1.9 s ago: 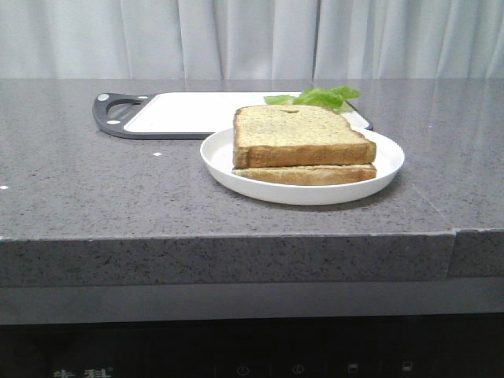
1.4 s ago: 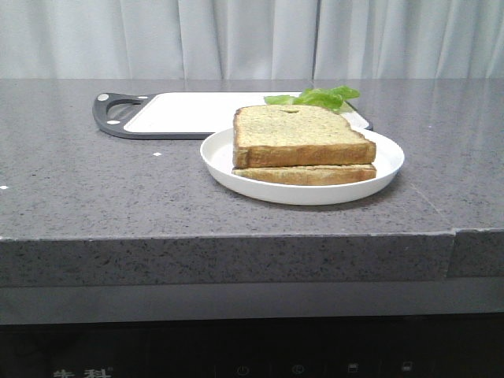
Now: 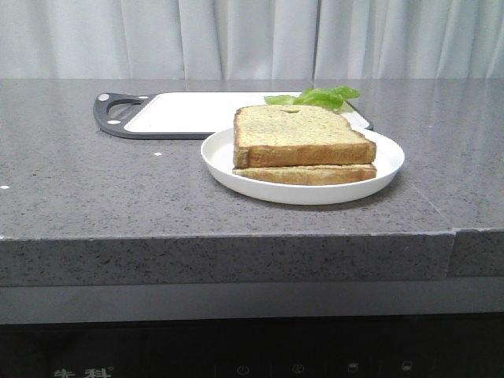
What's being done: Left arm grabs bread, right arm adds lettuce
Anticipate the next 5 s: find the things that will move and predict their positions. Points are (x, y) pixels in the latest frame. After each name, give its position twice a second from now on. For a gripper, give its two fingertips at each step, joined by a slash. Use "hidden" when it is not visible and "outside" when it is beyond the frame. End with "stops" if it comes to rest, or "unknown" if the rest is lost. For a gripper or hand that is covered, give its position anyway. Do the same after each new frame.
thick toast slice: (303, 136) (303, 136) (303, 136) (303, 136) (303, 136) (310, 136) (277, 108) (211, 59) (123, 9) (8, 3) hidden
white round plate: (303, 164) (303, 164) (303, 164) (303, 164) (303, 164) (310, 164) (316, 165) (319, 165) stops
toast slice: (303, 156) (303, 156) (303, 156) (303, 156) (303, 156) (310, 156) (315, 156) stops
left gripper: outside outside (50, 45)/(150, 13) (148, 88)/(243, 69) (223, 131)/(305, 123) (241, 140)/(292, 134) outside outside outside outside outside
right gripper: outside outside outside outside outside outside outside outside outside (384, 42)/(424, 25) (319, 100)/(349, 83)

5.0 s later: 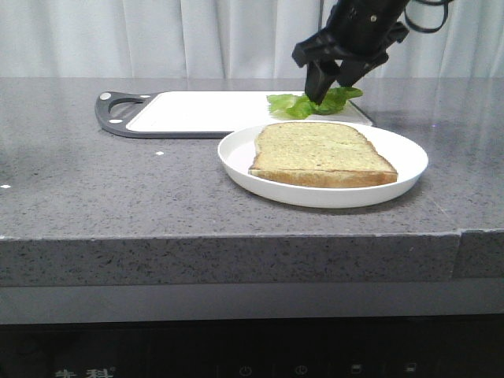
thick toast slice: hidden hidden hidden hidden hidden hidden (52, 35) (130, 53) (269, 87) (325, 112) (324, 115)
green lettuce leaf: (314, 102) (309, 95) (309, 70) (314, 82) (315, 123) (313, 138) (313, 138) (312, 139) (311, 140) (310, 145) (310, 145)
left gripper: outside outside outside outside outside outside outside outside (259, 87)/(276, 75) (262, 108)/(279, 97) outside
right gripper: (315, 103)/(345, 87) (321, 95)/(336, 87) (332, 73)/(341, 69) (343, 87)/(352, 83) (339, 116)/(358, 107) (334, 95)/(370, 82) outside outside outside outside outside

